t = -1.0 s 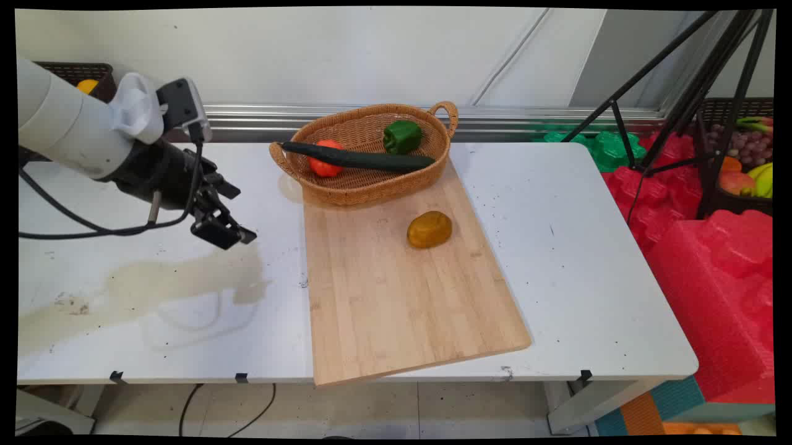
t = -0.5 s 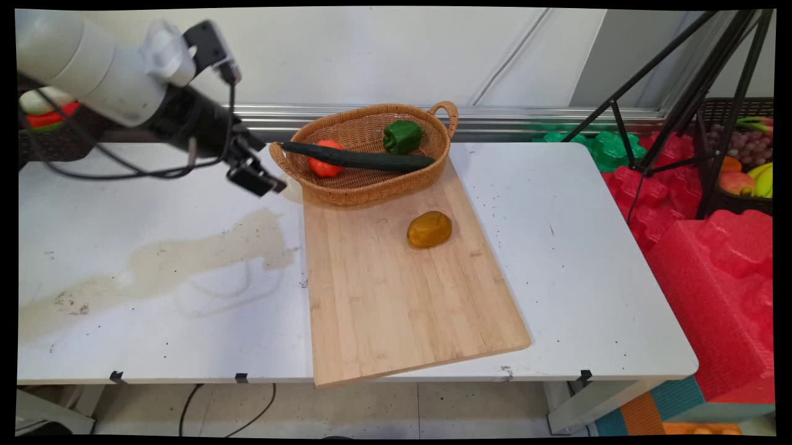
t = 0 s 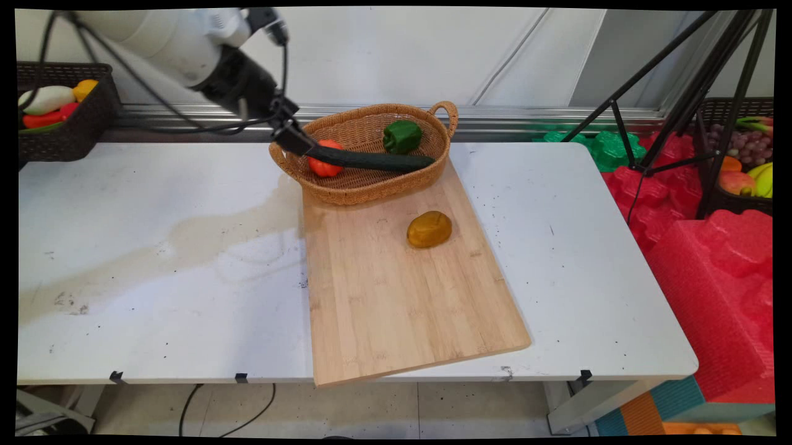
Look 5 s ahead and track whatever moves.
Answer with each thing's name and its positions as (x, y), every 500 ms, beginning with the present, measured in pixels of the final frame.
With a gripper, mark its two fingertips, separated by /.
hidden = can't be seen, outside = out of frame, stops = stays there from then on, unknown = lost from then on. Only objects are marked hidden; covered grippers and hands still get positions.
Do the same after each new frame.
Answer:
long dark green cucumber: (359, 158) (359, 158) (359, 158) (359, 158) (358, 157) (359, 152) (357, 136) (345, 143) (324, 183) (326, 218) (339, 236)
black robot gripper: (314, 147)/(297, 110) (345, 138)/(330, 110) (359, 152)/(348, 126) (373, 169)/(366, 144) (376, 169)/(372, 151) (375, 160)/(372, 143) (373, 142)/(370, 127) (366, 142)/(362, 129) (352, 177)/(348, 162) (356, 205)/(351, 192) (367, 220)/(361, 208)

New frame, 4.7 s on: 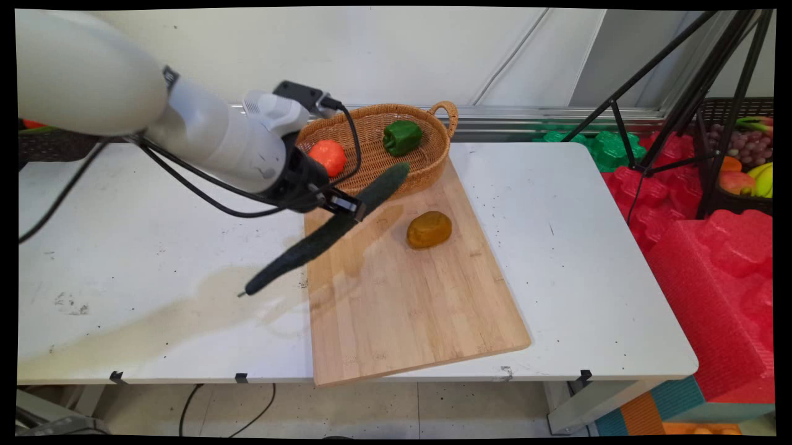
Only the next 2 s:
long dark green cucumber: (332, 230) (345, 241) (357, 251) (360, 257) (360, 261)
black robot gripper: (361, 215)/(356, 203) (372, 224)/(366, 213) (381, 233)/(374, 221) (385, 238)/(377, 227) (386, 241)/(377, 230)

